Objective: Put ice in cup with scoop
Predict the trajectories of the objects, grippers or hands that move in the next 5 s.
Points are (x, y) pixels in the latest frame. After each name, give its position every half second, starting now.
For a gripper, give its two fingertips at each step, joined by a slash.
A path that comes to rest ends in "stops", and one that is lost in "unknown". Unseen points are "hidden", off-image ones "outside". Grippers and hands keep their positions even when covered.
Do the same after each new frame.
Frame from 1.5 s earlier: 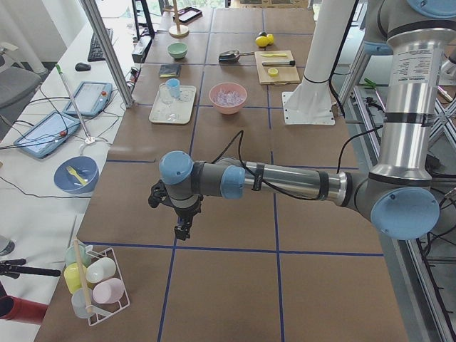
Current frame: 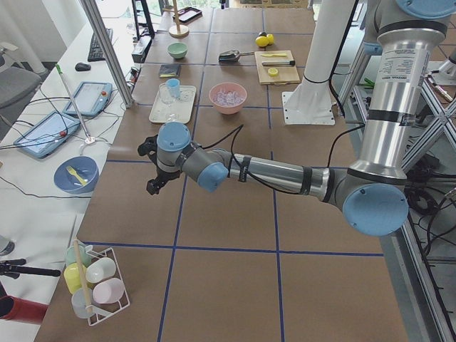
robot's left gripper: (157, 190)/(176, 176) (179, 152)/(199, 146) (203, 129)/(221, 125) (215, 121)/(232, 121) (218, 118)/(234, 119) stops
robot's right gripper: (224, 6)/(223, 0) (222, 10)/(220, 4) (221, 12)/(220, 7) (221, 12)/(219, 6) (221, 12)/(219, 6) (224, 21)/(224, 15) (237, 37)/(237, 30) (248, 48)/(248, 41) (251, 54)/(251, 47) (248, 57)/(248, 53) (248, 56)/(248, 53)

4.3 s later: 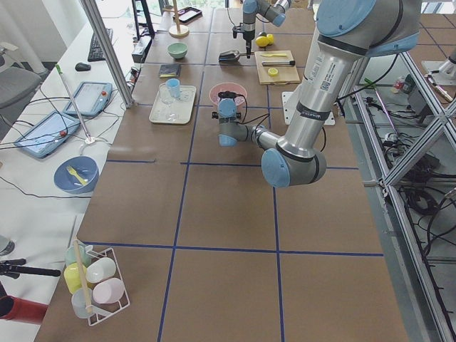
metal ice scoop: (232, 56) (232, 56) (232, 56) (232, 56) (231, 54) (230, 53) (227, 51) (224, 49) (225, 51) (229, 58) (233, 65)
robot's right gripper: (250, 56)/(249, 51) (248, 57)/(248, 53) (248, 56)/(248, 53) (249, 55)/(249, 52) (249, 55)/(249, 53) (247, 52)/(247, 50) (242, 47)/(240, 46) (237, 41)/(235, 40) (242, 42)/(239, 41) (248, 40)/(246, 39) (250, 46)/(246, 44)

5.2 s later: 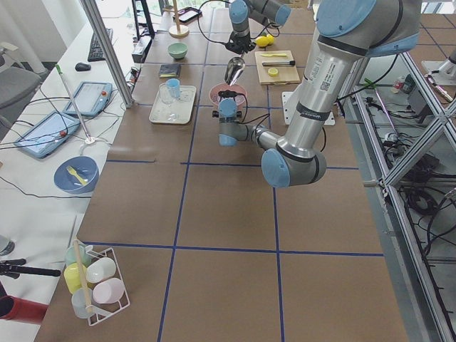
metal ice scoop: (235, 68) (235, 73) (235, 78) (234, 82) (233, 85) stops
robot's right gripper: (248, 50)/(245, 49) (250, 54)/(246, 52) (249, 56)/(246, 55) (247, 60)/(244, 59) (245, 66)/(242, 64) (244, 71)/(241, 69) (242, 74)/(239, 73) (241, 77)/(238, 75) stops

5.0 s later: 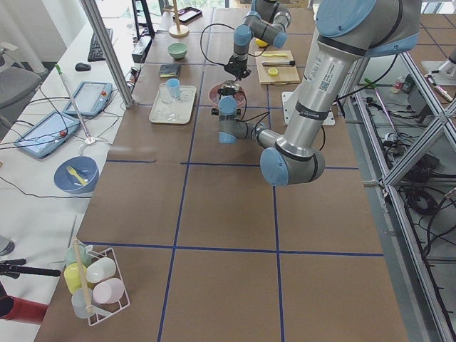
metal ice scoop: (231, 87) (228, 83) (224, 78) (214, 67) (196, 63) (187, 61) (185, 62) (184, 61) (187, 59) stops
robot's right gripper: (241, 78)/(238, 76) (241, 76)/(238, 74) (238, 71)/(235, 69) (228, 59)/(226, 58) (211, 52)/(208, 50) (202, 48)/(199, 47) (201, 49)/(199, 47) (201, 45)/(198, 43) (203, 40)/(200, 39) stops

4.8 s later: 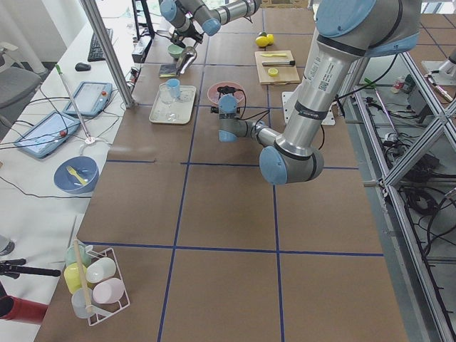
metal ice scoop: (187, 58) (189, 53) (191, 47) (194, 42) (204, 41) (215, 40) (225, 39) (228, 45) (230, 51) (232, 55) (232, 56)
robot's right gripper: (203, 40)/(200, 38) (203, 39)/(200, 37) (205, 35)/(202, 34) (212, 29)/(210, 28) (228, 25)/(228, 23) (240, 28)/(240, 26) (244, 37)/(244, 35) (247, 45)/(247, 43) (248, 53)/(248, 51) (249, 55)/(249, 53) (249, 56)/(249, 54)

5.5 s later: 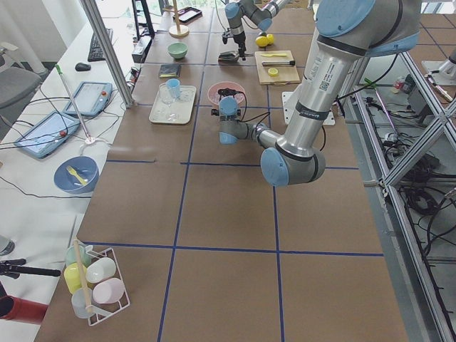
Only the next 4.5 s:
robot's left gripper: (217, 113)/(233, 114) (217, 113)/(233, 114) (216, 113)/(232, 114) (213, 115)/(229, 116) (196, 118)/(214, 117) (166, 134)/(185, 129) (147, 178)/(167, 166) (153, 220)/(169, 200) (189, 250)/(195, 224) (197, 259)/(202, 233)
robot's right gripper: (245, 58)/(246, 49) (229, 44)/(229, 36) (221, 21)/(219, 13) (229, 1)/outside outside outside stops

